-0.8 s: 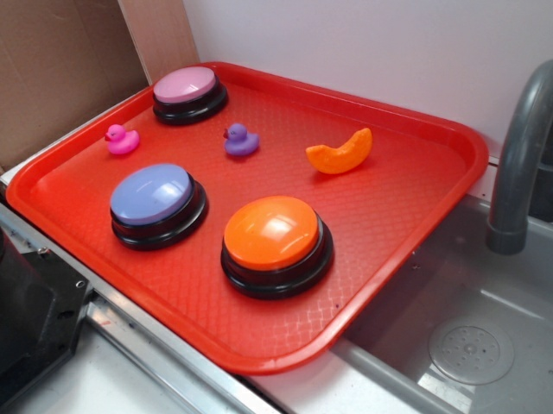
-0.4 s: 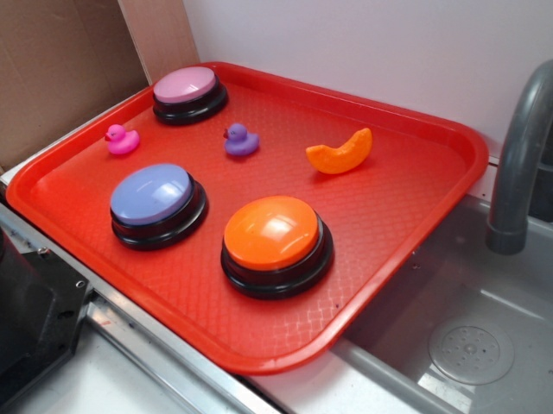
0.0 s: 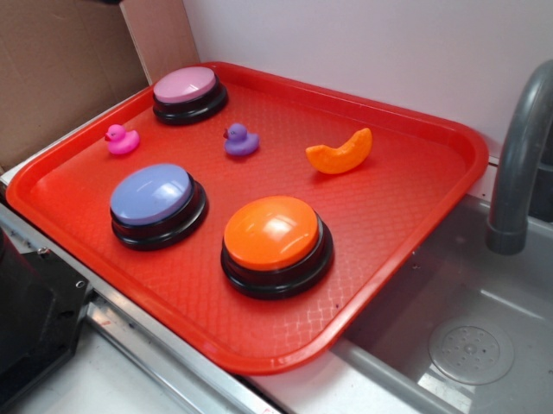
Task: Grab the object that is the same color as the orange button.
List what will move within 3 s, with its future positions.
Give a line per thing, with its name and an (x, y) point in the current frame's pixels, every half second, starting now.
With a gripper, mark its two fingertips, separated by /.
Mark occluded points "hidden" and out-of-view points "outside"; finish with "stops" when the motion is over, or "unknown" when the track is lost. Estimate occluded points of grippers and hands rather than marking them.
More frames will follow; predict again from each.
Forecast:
robot's right gripper: outside/(106, 6) (176, 31)/(225, 47) (276, 61)/(312, 89) (312, 109)/(331, 137) (325, 145)/(341, 176) (331, 161)/(344, 189) (328, 166)/(335, 181)

